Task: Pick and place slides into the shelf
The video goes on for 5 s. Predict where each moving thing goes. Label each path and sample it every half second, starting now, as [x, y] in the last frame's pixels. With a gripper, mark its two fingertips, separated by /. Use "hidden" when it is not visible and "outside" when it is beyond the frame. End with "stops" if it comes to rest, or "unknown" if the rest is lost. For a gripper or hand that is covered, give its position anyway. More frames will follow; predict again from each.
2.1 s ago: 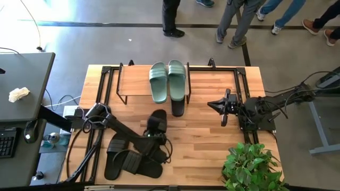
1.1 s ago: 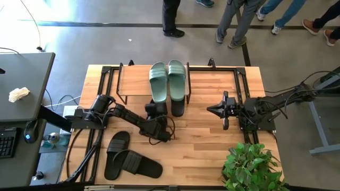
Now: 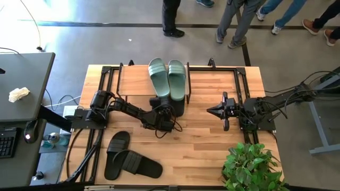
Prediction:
black slide sandal: [163, 111] [163, 111] [163, 112] [163, 112] [163, 112] [163, 107] [162, 100] [161, 96] stops
robot's left gripper: [160, 105]/[160, 105] [160, 106]/[160, 109] [159, 114]/[159, 120] [166, 147]/[165, 148] [165, 137]/[165, 137] [164, 127]/[163, 128] [164, 120]/[164, 121] [165, 118]/[164, 118] stops
robot's right gripper: [207, 111]/[207, 110] [207, 112]/[207, 111] [207, 113]/[207, 112] [207, 112]/[207, 112] [207, 112]/[207, 111] [207, 112]/[207, 111] [207, 112]/[207, 112] [206, 111]/[206, 110] [193, 112]/[193, 112] [184, 116]/[184, 116] [179, 117]/[180, 117]

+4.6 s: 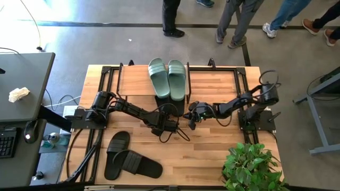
robot's left gripper: [166, 117]/[165, 117] [166, 117]/[166, 117] [166, 115]/[166, 115] [155, 119]/[155, 119] [148, 114]/[148, 114] [147, 113]/[147, 113] [153, 111]/[153, 111] [155, 107]/[155, 107] [157, 105]/[157, 105] [157, 103]/[157, 103] [158, 102]/[158, 102]

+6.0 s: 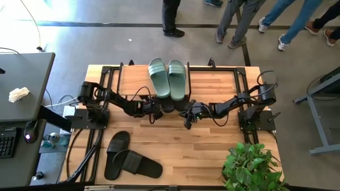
robot's left gripper: [157, 100]/[157, 100] [157, 100]/[157, 100] [159, 99]/[159, 99] [159, 99]/[159, 99] [159, 102]/[159, 102] [162, 107]/[162, 107] [160, 126]/[160, 126] [158, 134]/[158, 134] [156, 146]/[156, 146] stops
robot's right gripper: [179, 115]/[179, 114] [187, 110]/[187, 110] [186, 111]/[186, 111] [184, 112]/[184, 112] [184, 113]/[184, 113] [182, 114]/[182, 114] [187, 111]/[187, 111] [203, 104]/[203, 104] [206, 101]/[206, 101] stops

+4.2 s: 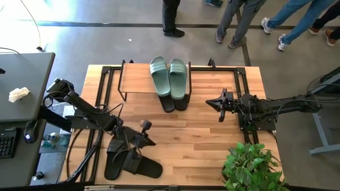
black slide sandal: [138, 164] [138, 164] [138, 164] [138, 164] [138, 164] [138, 164] [138, 164] [138, 164] [135, 163] [131, 162] [130, 161]
robot's left gripper: [156, 145]/[156, 145] [157, 143]/[157, 143] [154, 149]/[154, 149] [144, 147]/[144, 147] [140, 147]/[140, 147] [141, 146]/[141, 146] [137, 150]/[137, 150] [132, 153]/[133, 160] [137, 161]/[142, 170] [132, 159]/[138, 166] [127, 156]/[133, 163]

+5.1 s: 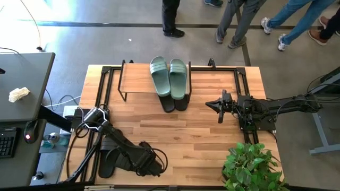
black slide sandal: [130, 161] [130, 161] [130, 161] [131, 160] [135, 160] [146, 161] [152, 154] [149, 144] [148, 136] [149, 136] [150, 132]
robot's left gripper: [127, 155]/[133, 162] [127, 155]/[132, 162] [127, 152]/[132, 160] [129, 152]/[133, 159] [131, 155]/[131, 155] [143, 155]/[143, 155] [159, 144]/[159, 144] [154, 136]/[154, 136] [150, 128]/[150, 128] [154, 130]/[154, 130] [153, 124]/[153, 124]

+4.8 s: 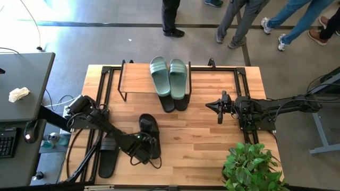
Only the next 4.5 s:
black slide sandal: [150, 136] [151, 127] [152, 124] [152, 124] [152, 123] [153, 120] [152, 117] [151, 114] stops
robot's left gripper: [154, 129]/[154, 129] [153, 121]/[153, 121] [152, 118]/[152, 118] [154, 119]/[154, 119] [154, 118]/[154, 118] [156, 113]/[156, 113] [156, 110]/[155, 110] [154, 105]/[153, 105] [155, 105]/[153, 109] [161, 129]/[159, 136]

